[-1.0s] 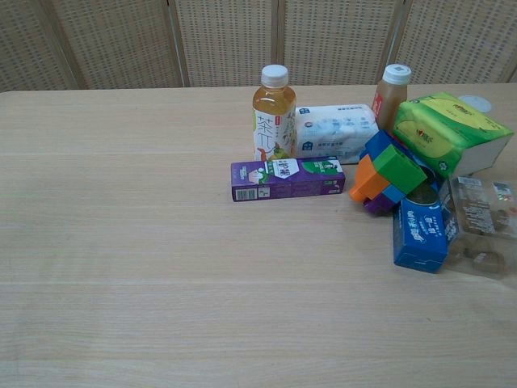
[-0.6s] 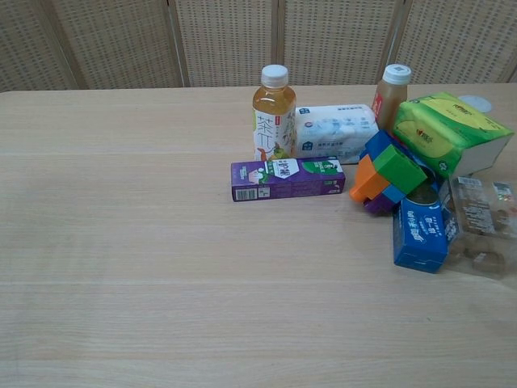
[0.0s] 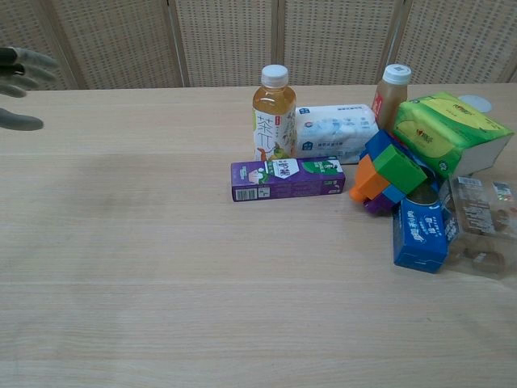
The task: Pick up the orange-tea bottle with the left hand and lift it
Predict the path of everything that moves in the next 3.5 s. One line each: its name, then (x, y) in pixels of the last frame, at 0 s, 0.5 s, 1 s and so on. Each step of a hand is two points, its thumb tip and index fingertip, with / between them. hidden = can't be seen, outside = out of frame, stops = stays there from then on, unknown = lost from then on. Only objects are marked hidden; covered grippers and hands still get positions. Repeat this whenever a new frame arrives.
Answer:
orange tea bottle: (274, 120) (274, 120) (274, 120) (275, 119) (274, 120) (239, 101) (193, 43) (142, 2)
left robot hand: (42, 124)/(57, 65) (162, 128)/(159, 76) (246, 119)/(233, 77) (292, 126)/(274, 91) (295, 126)/(285, 100) (258, 98)/(245, 78) (226, 49)/(211, 28) outside

